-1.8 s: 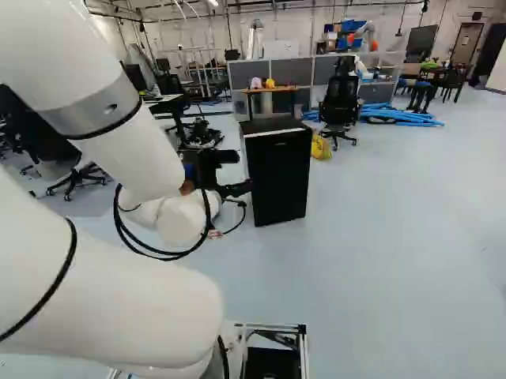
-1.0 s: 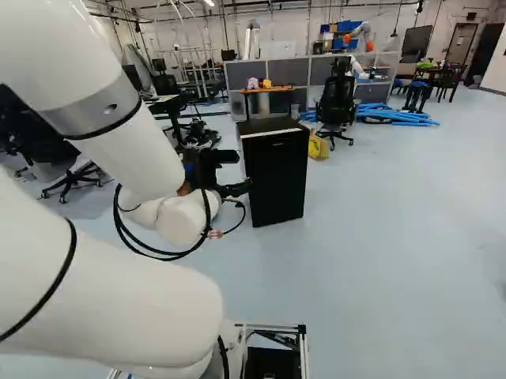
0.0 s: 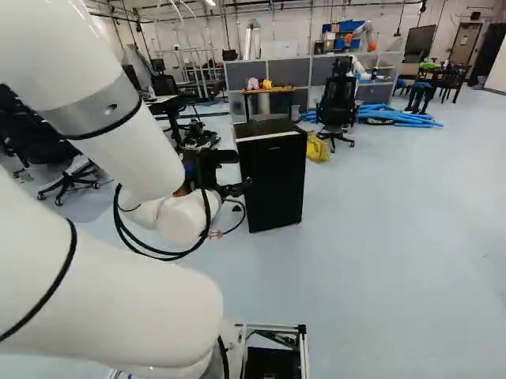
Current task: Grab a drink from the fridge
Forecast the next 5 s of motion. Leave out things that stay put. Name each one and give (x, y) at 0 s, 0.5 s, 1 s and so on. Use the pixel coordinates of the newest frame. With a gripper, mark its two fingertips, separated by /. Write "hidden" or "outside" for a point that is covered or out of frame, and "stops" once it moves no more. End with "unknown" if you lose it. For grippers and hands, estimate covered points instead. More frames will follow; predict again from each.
black mini fridge door: (273, 183) (270, 187) (274, 190) (278, 195) (282, 201) (286, 207) (289, 213) (295, 219) (297, 222) stops

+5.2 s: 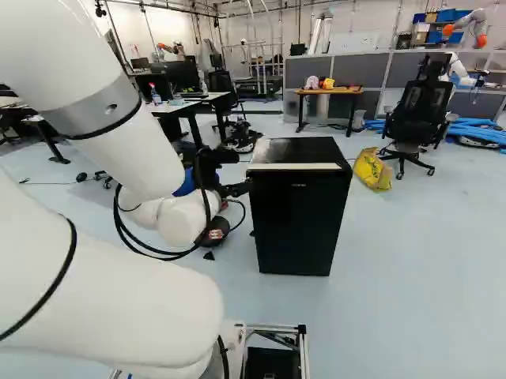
black mini fridge door: (297, 223) (295, 223) (293, 223) (289, 223) stops
black gripper with orange fingertips: (251, 182)/(217, 169) (251, 182)/(217, 169) (251, 182)/(217, 169) (251, 182)/(217, 169) (250, 181)/(216, 168) (247, 178)/(214, 165) (244, 179)/(214, 164) (244, 184)/(216, 168) (246, 187)/(219, 173) (248, 191)/(223, 177) (250, 193)/(226, 182)

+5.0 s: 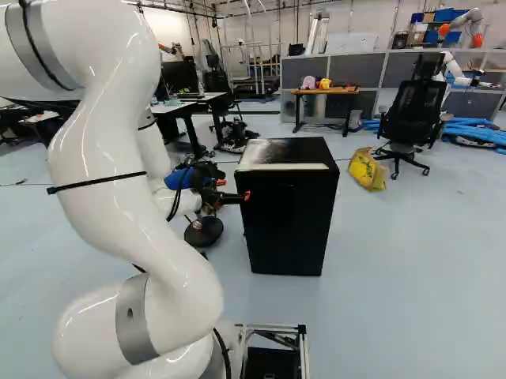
black gripper with orange fingertips: (250, 193)/(226, 182) (249, 192)/(226, 180) (250, 190)/(228, 178) (252, 189)/(230, 176) (253, 187)/(232, 174) (254, 187)/(234, 174) (255, 188)/(235, 175) (256, 189)/(236, 175) (257, 187)/(237, 174) (259, 188)/(238, 174) (261, 191)/(239, 177)

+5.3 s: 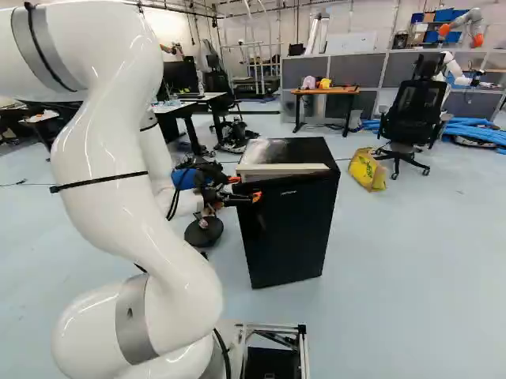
black mini fridge door: (288, 230) (288, 232) (289, 235) (290, 238) (293, 244) (299, 250) (304, 254) (309, 256) (313, 258) (316, 260) (323, 262)
black gripper with orange fingertips: (262, 193)/(240, 179) (264, 201)/(243, 184) (267, 208)/(247, 189) (270, 216)/(250, 195) (276, 228)/(257, 204) (283, 243)/(267, 215) (288, 256)/(277, 223) (292, 267)/(286, 228) (297, 272)/(297, 228) (304, 269)/(311, 226) (312, 265)/(323, 224)

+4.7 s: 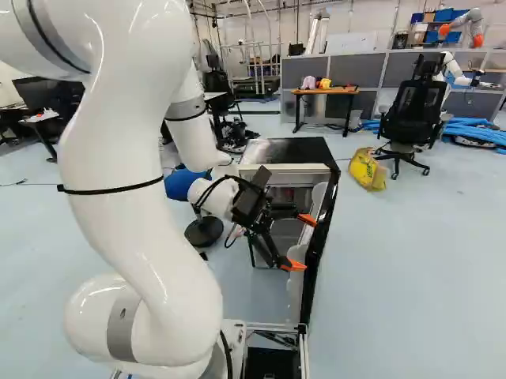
black mini fridge door: (318, 261) (326, 262) (336, 264) (349, 265) (361, 265) (373, 261) stops
black gripper with orange fingertips: (307, 268)/(316, 225) (315, 265)/(329, 224) (321, 267)/(343, 228) (333, 264)/(359, 227) (347, 259)/(373, 223) (361, 251)/(383, 215) (366, 246)/(379, 208) (366, 239)/(367, 203) (364, 232)/(352, 198) (363, 224)/(338, 193) (357, 219)/(325, 191)

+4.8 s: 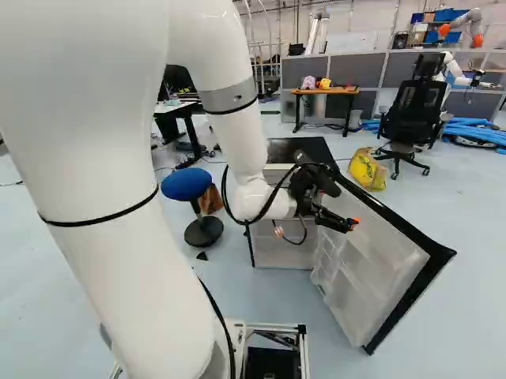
black gripper with orange fingertips: (360, 221)/(330, 192) (353, 217)/(318, 190) (342, 211)/(305, 191) (328, 206)/(288, 192) (313, 201)/(270, 192) (303, 201)/(260, 196) (296, 202)/(253, 200) (294, 203)/(253, 203) (294, 205)/(256, 205) (295, 207)/(258, 207) (295, 210)/(260, 210)

